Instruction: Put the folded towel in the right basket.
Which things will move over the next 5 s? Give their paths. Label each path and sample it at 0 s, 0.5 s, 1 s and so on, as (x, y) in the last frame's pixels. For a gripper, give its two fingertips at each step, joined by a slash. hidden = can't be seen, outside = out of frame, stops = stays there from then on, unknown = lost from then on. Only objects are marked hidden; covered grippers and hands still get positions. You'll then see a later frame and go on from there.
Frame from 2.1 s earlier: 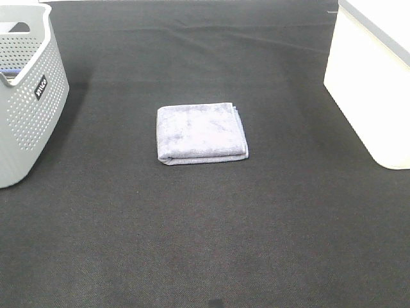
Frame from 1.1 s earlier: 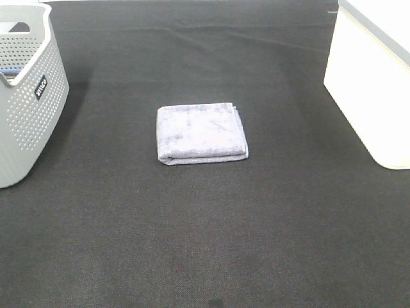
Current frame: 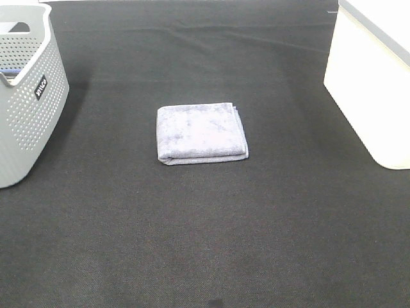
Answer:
black robot gripper: outside outside outside outside outside outside outside outside (250, 72)/(287, 74) (234, 102)/(267, 107) (222, 116)/(252, 125)

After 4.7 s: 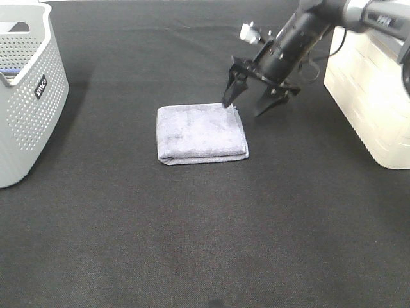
folded lavender towel: (201, 133) (201, 133) (201, 132) (210, 114) (254, 57) (353, 26) (392, 15) hidden hidden hidden hidden
black robot gripper: (225, 107)/(256, 116) (220, 124)/(248, 133) (222, 128)/(234, 129) (225, 101)/(229, 99) outside outside outside outside outside outside (386, 18)/(409, 18)

